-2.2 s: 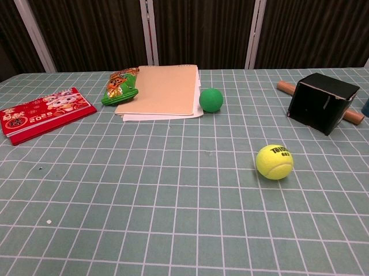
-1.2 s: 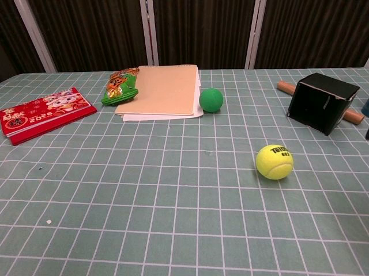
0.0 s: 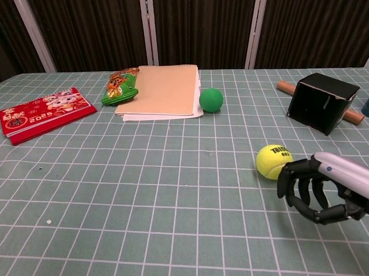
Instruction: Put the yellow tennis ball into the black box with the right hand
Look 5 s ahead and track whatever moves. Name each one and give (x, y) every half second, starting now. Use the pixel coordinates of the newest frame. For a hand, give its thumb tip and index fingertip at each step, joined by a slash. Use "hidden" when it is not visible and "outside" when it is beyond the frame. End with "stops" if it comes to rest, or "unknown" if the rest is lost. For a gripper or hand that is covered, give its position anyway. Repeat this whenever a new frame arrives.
yellow tennis ball: (274, 162) (274, 162) (274, 162) (275, 162) (275, 159) (278, 151) (279, 143) (279, 136) (277, 130) (278, 127) (279, 128)
right robot hand: (290, 198)/(280, 197) (270, 191)/(261, 190) (266, 187)/(256, 188) (250, 193)/(238, 193) (248, 184)/(234, 182) (255, 173)/(241, 169) (264, 162)/(249, 157) (272, 152)/(257, 146) (275, 147)/(260, 139) (270, 146)/(254, 136) (253, 150)/(237, 141)

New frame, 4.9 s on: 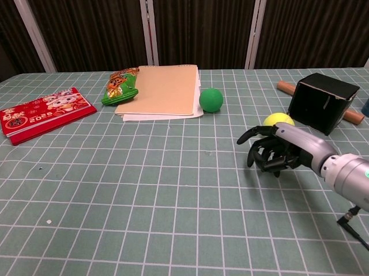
yellow tennis ball: (279, 128) (279, 127) (281, 123) (285, 119) (287, 114) (285, 111) (294, 109) (302, 108) (310, 106) (315, 104) (320, 102)
right robot hand: (254, 152)/(238, 143) (250, 144)/(235, 134) (246, 132)/(231, 122) (255, 127)/(242, 118) (260, 120)/(248, 108) (268, 105)/(261, 89) (270, 109)/(266, 92) (272, 107)/(267, 90) (280, 108)/(274, 90) (285, 110)/(278, 91) (287, 108)/(280, 88)

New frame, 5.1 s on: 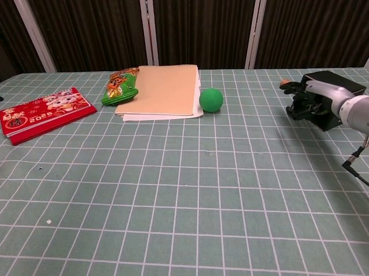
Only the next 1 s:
right robot hand: (288, 108)/(280, 87) (297, 115)/(282, 88) outside

